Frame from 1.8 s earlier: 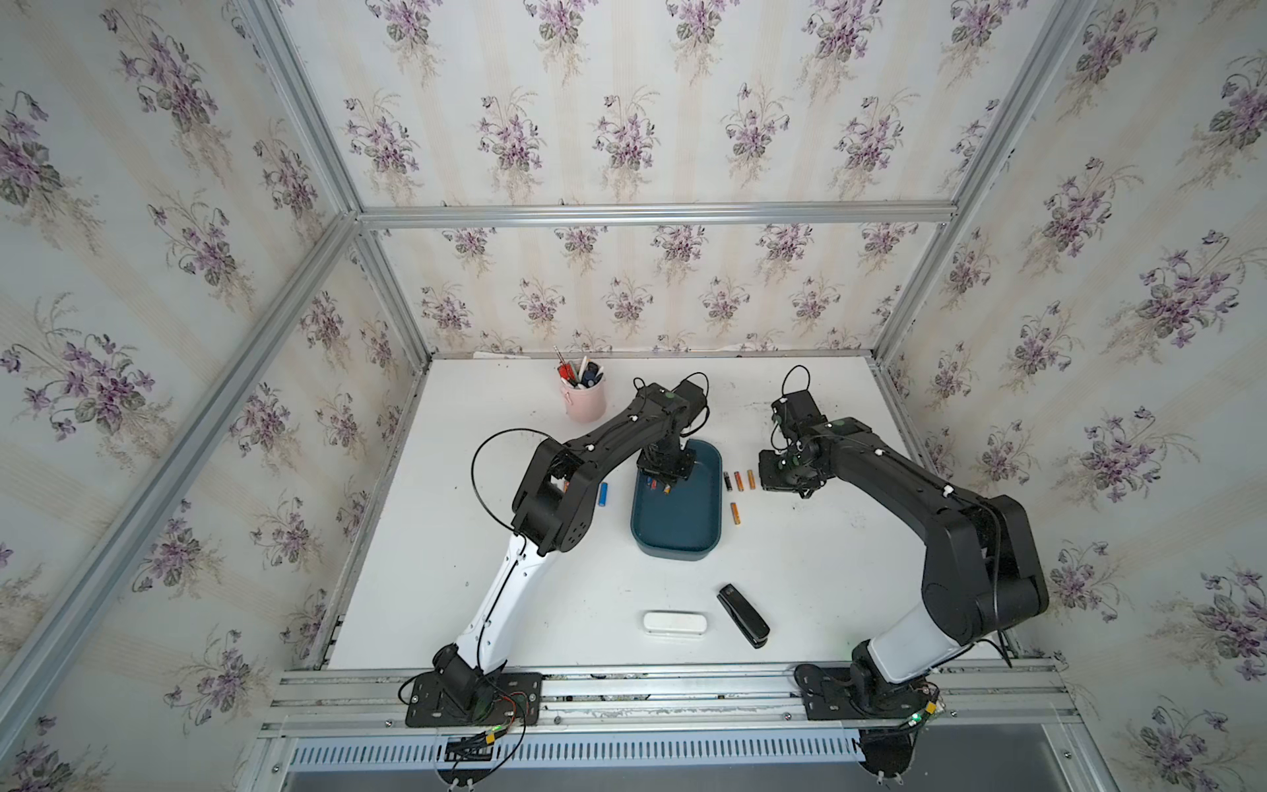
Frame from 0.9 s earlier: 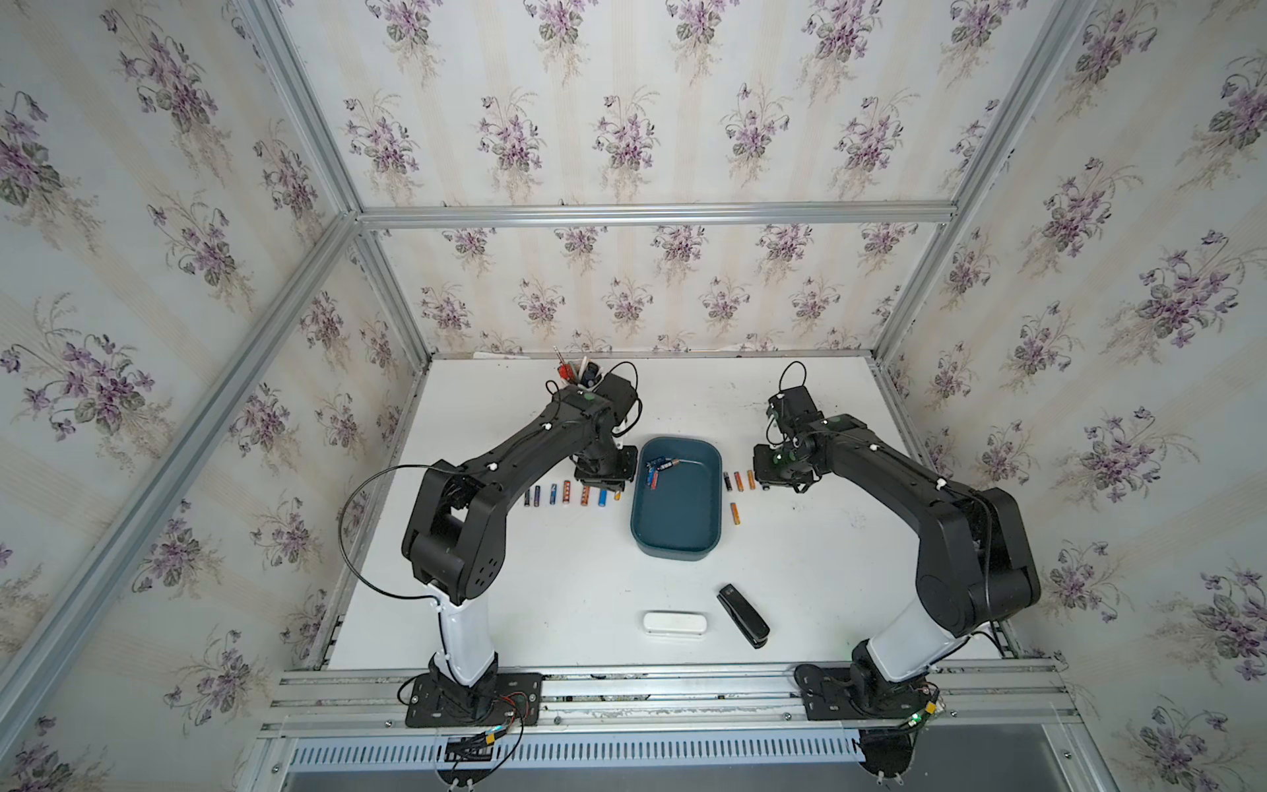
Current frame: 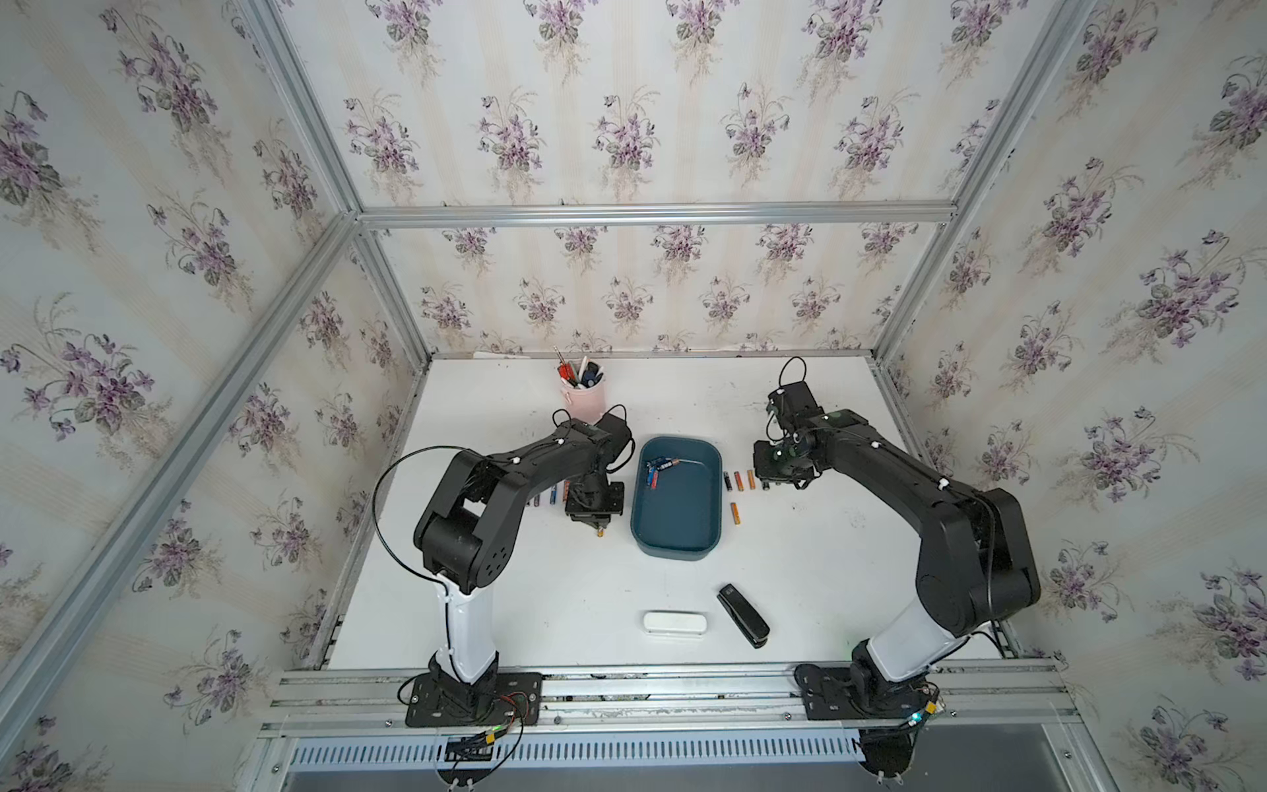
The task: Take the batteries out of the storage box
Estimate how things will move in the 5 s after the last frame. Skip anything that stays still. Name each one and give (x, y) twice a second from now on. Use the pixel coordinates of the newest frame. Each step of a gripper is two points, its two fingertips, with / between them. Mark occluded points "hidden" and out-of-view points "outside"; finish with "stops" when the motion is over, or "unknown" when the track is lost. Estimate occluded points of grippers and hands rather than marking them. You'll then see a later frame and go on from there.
robot's right gripper: (756, 473)/(768, 474) (756, 473)/(768, 474) (746, 470)/(758, 471) (680, 476)/(692, 475) (662, 480)/(674, 480) (663, 481)/(675, 480) (665, 481)/(677, 480) (665, 481)/(677, 481) (660, 482)/(671, 481) stops

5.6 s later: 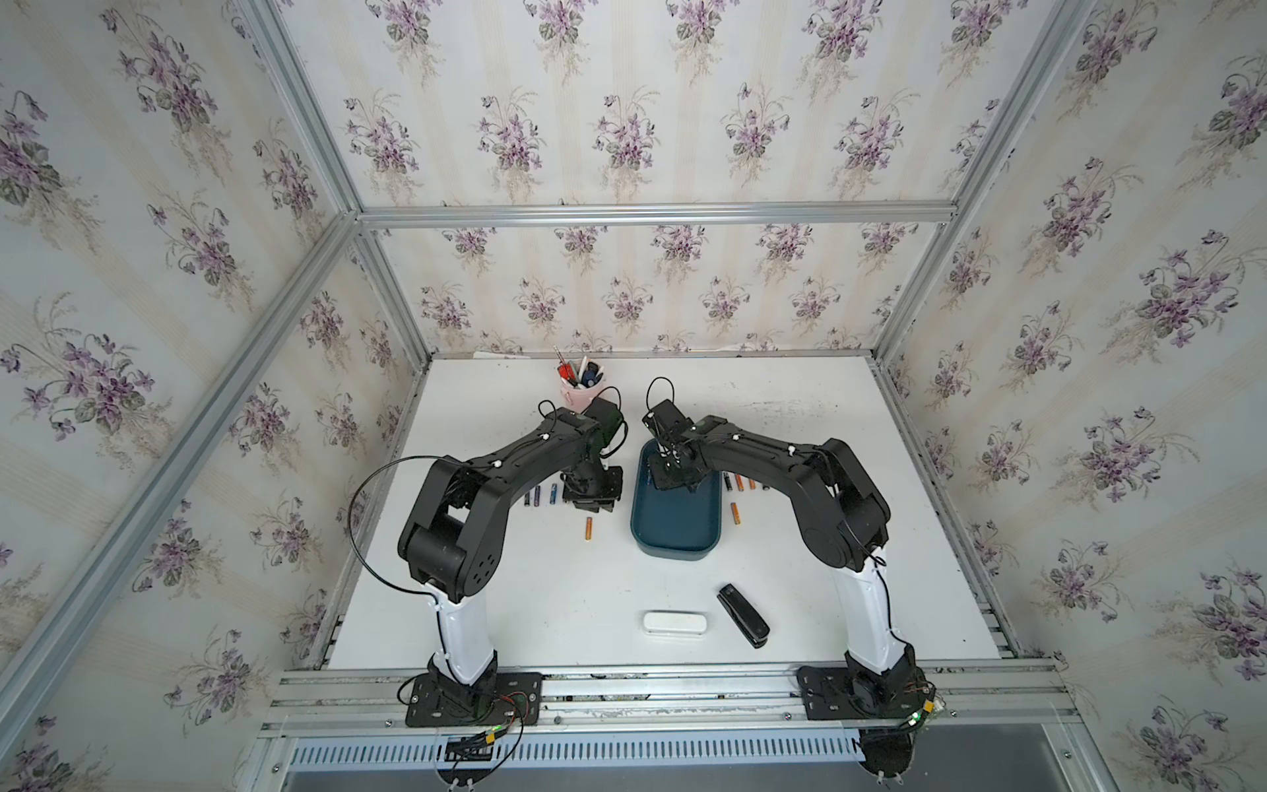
red battery: (655, 481) (683, 480) (710, 478) (738, 484) (751, 502) stops
robot's left gripper: (598, 510)/(611, 510) (597, 507)/(610, 507) (596, 504)/(609, 504) (594, 503)/(607, 503) (593, 503)/(606, 503) (593, 504)/(606, 504) (594, 500)/(607, 501) (593, 501)/(607, 502) (597, 483)/(612, 484) (637, 460)/(654, 465) (657, 457)/(675, 464)
robot's right gripper: (663, 481)/(673, 480) (665, 485)/(670, 483) (673, 485)/(679, 485) (739, 474)/(744, 474) (746, 503)/(751, 504) (743, 508)/(748, 508) (743, 507)/(749, 508) (745, 510)/(752, 510) (743, 497)/(754, 497) (742, 474)/(754, 475) (753, 475)/(765, 476)

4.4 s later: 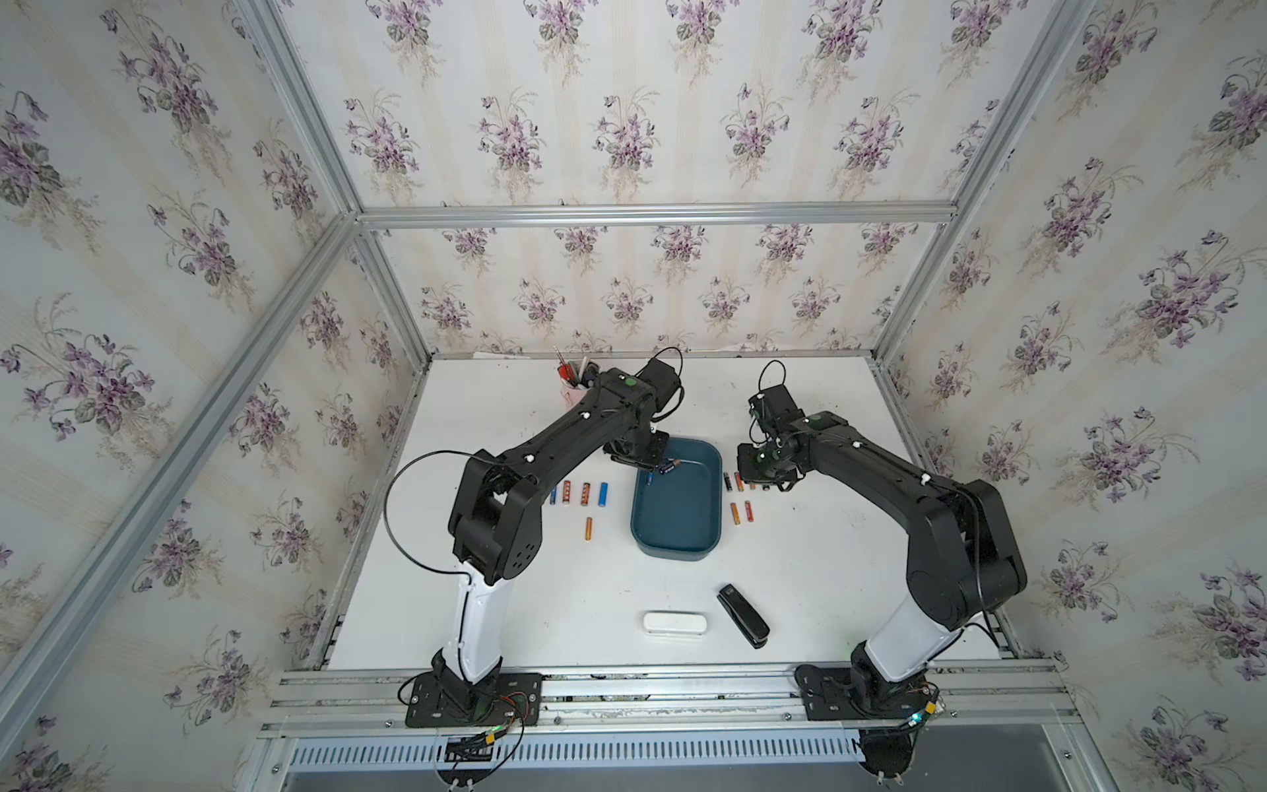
black and copper battery: (667, 465) (667, 465) (667, 465) hidden hidden hidden (663, 466) (636, 481) (607, 504) (578, 528) (574, 530)
robot's left gripper: (631, 461)/(648, 466) (654, 458)/(672, 466) (666, 458)/(684, 466) (664, 465)/(681, 473) (666, 470)/(678, 475) (670, 470)/(675, 473) (669, 457)/(675, 459) (613, 477)/(619, 477) (572, 525)/(578, 525) stops

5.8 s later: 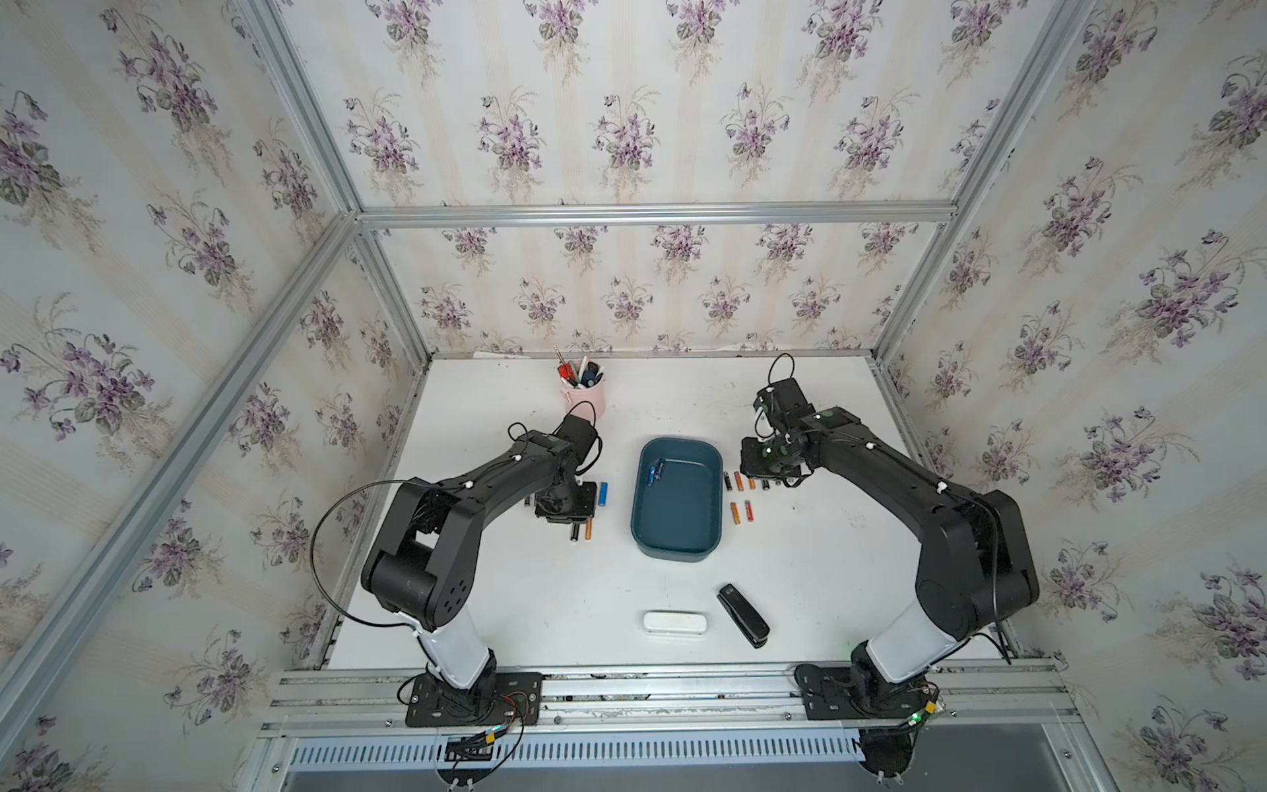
dark navy battery: (659, 469) (659, 469) (659, 469) (659, 469) hidden hidden (719, 475) (741, 491) (760, 507) stops
robot's right gripper: (740, 470)/(752, 470) (675, 469)/(687, 469) (660, 464)/(673, 465) (655, 468)/(668, 469) (660, 472)/(671, 472) (669, 475)/(676, 475) (685, 467)/(691, 467) (749, 484)/(756, 485) (761, 504)/(768, 505) stops

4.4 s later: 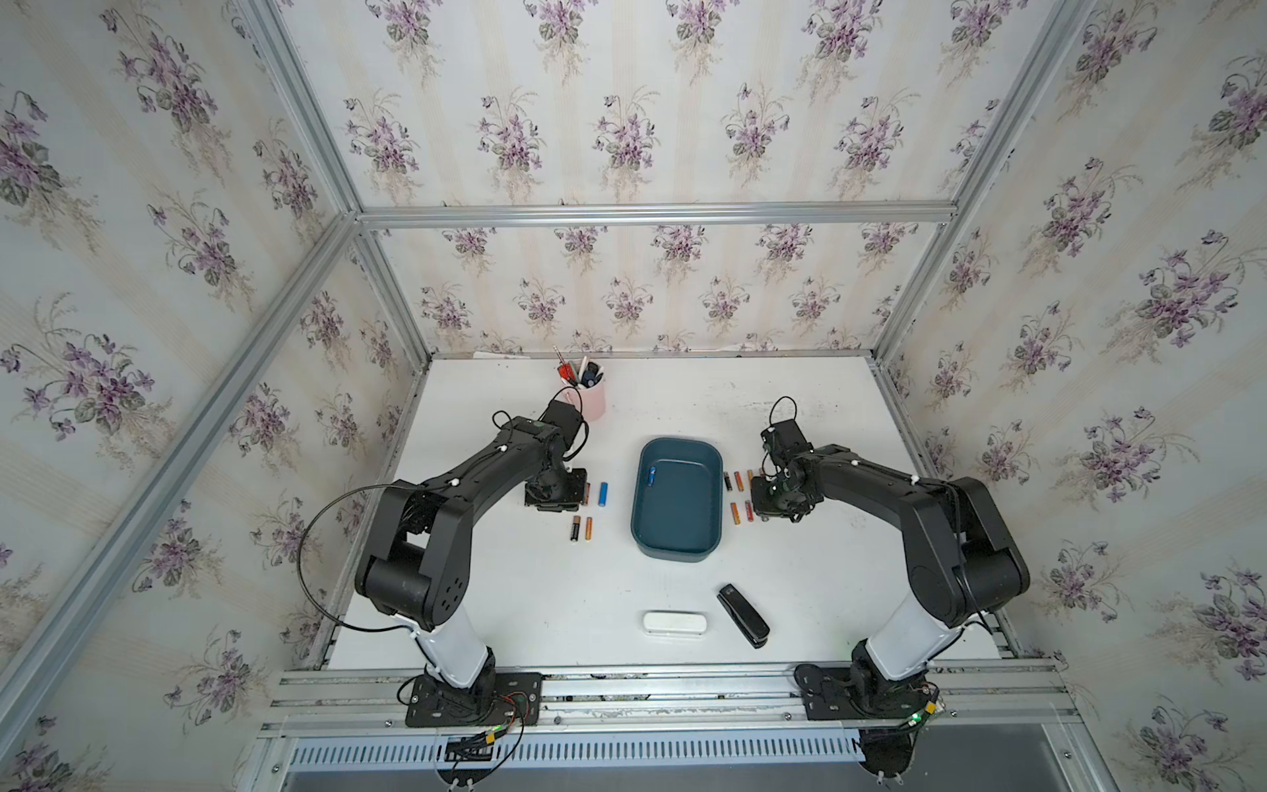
robot's left gripper: (561, 509)/(576, 509) (561, 509)/(576, 508) (566, 488)/(582, 489) (613, 465)/(628, 470) (648, 462)/(662, 470) (651, 466)/(665, 475) (646, 470)/(662, 480) stops
robot's right gripper: (759, 509)/(766, 509) (758, 508)/(767, 508) (756, 493)/(768, 493) (757, 482)/(769, 483) (766, 486)/(778, 487) (773, 485)/(785, 486) stops

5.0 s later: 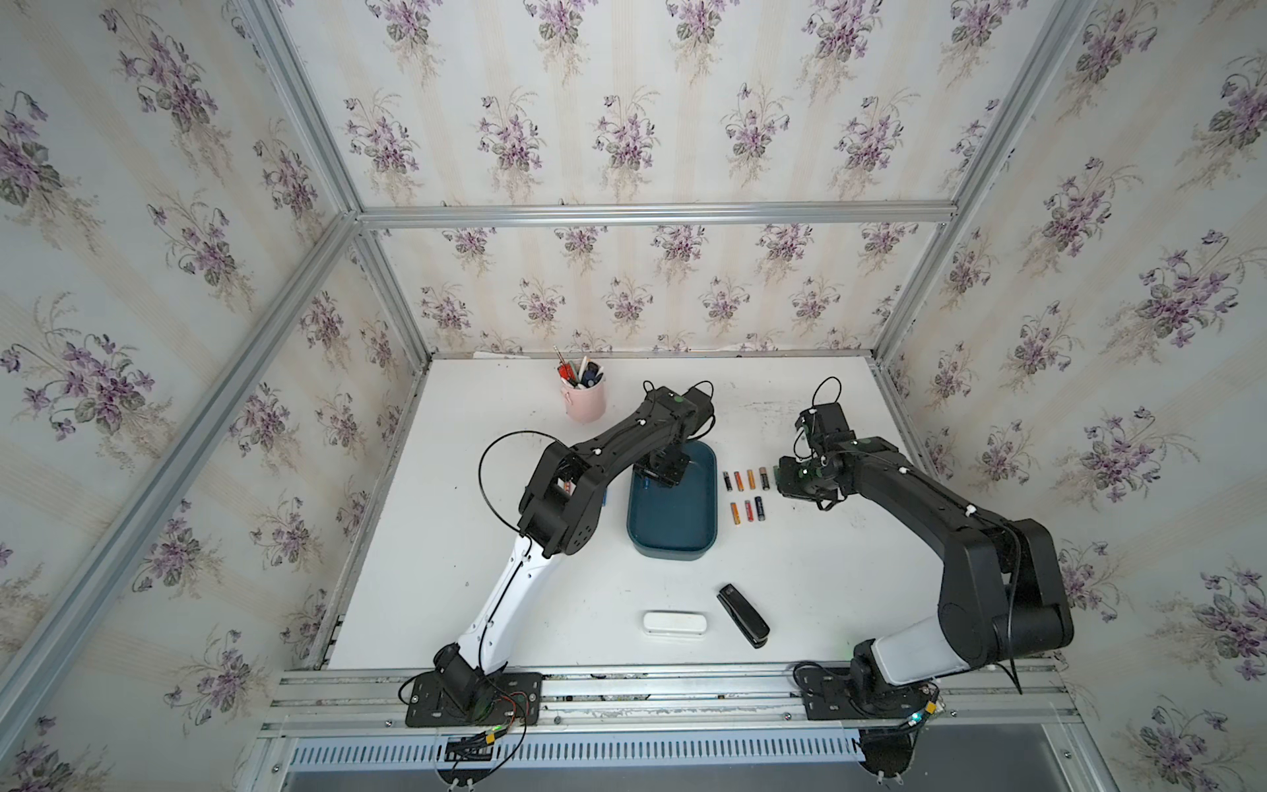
blue battery: hidden hidden (653, 485) (649, 483) (635, 477) (606, 498) (599, 518) (600, 525) stops
robot's left gripper: (645, 476)/(661, 484) (644, 476)/(659, 484) (653, 486)/(661, 489) (660, 489)/(665, 491) (651, 475)/(656, 476) (602, 492)/(607, 492) (597, 515)/(602, 515) (600, 522)/(606, 521) (600, 525)/(605, 525) (600, 522)/(609, 522) (598, 512)/(612, 512)

